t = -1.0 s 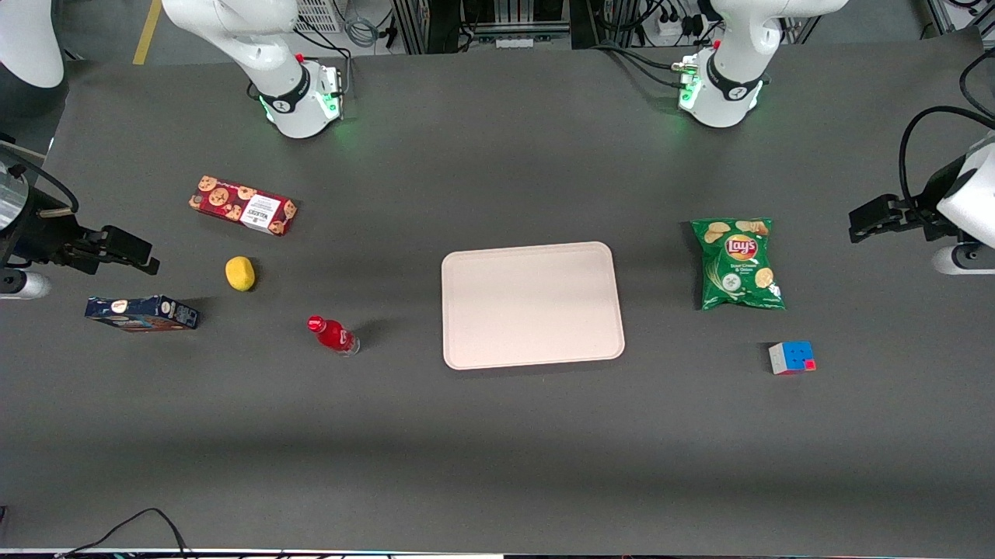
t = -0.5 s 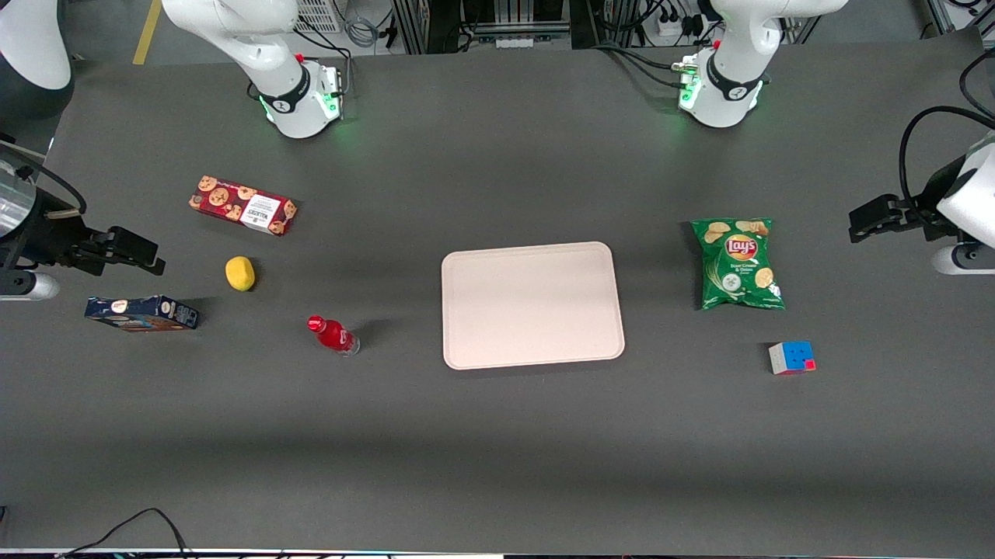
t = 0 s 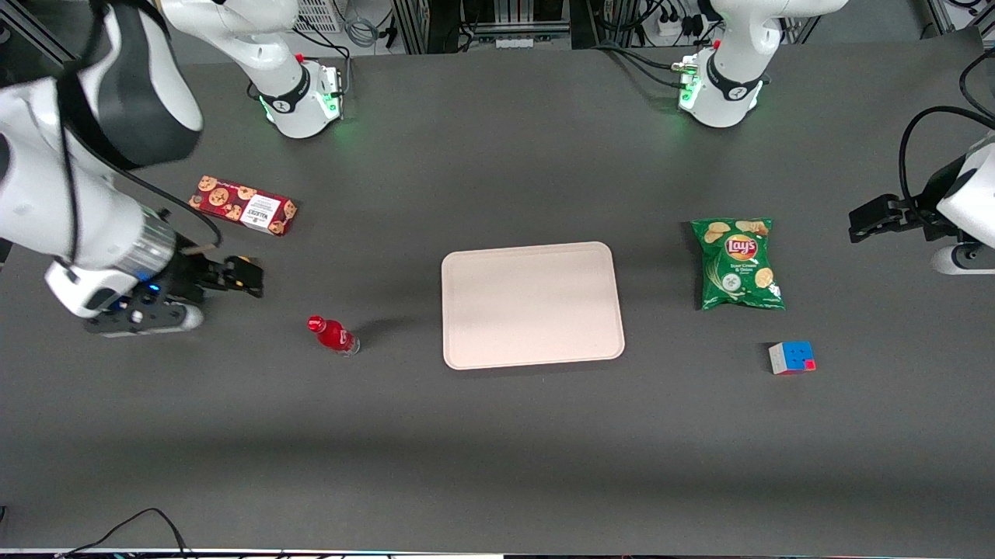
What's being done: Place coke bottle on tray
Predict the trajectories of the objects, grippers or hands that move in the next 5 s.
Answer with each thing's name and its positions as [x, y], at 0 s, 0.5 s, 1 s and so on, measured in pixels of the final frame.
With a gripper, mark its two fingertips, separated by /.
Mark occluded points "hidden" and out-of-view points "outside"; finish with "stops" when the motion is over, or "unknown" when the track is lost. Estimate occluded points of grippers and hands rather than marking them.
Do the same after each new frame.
red coke bottle: [334, 335] [334, 335] [334, 335] [335, 336] [340, 330] [357, 296] [412, 279] [460, 289] [464, 305] stops
gripper: [207, 299]/[261, 294] [281, 325]/[329, 321] [301, 327]/[345, 322] [313, 329]/[334, 326] [310, 328]/[326, 327] [301, 281]/[320, 279] [401, 249]/[420, 249] [453, 286]/[470, 287] [456, 298]/[472, 299] [454, 300]/[470, 301] [446, 301]/[481, 303]

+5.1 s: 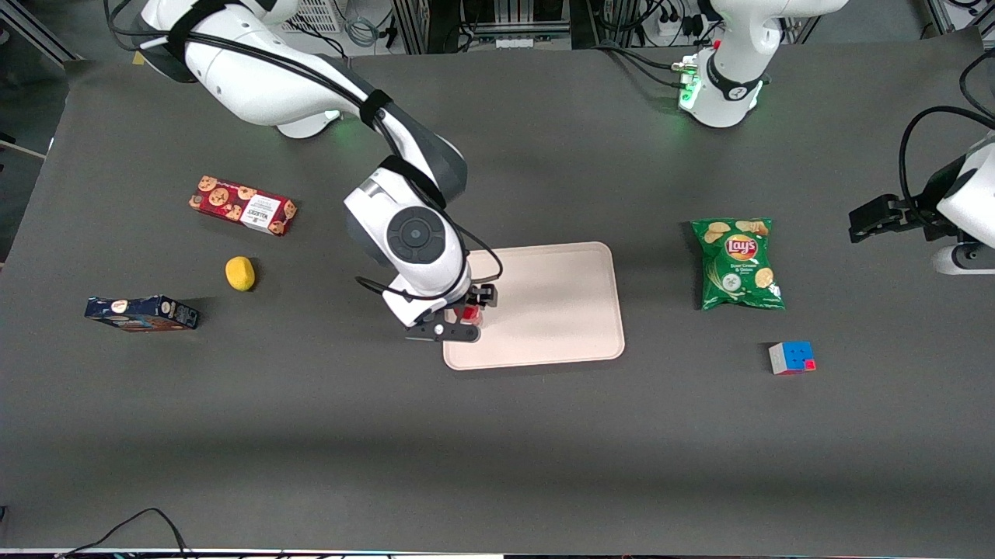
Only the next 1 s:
gripper: [440, 303]/[482, 306] [349, 320]/[402, 328] [192, 312]/[250, 311]

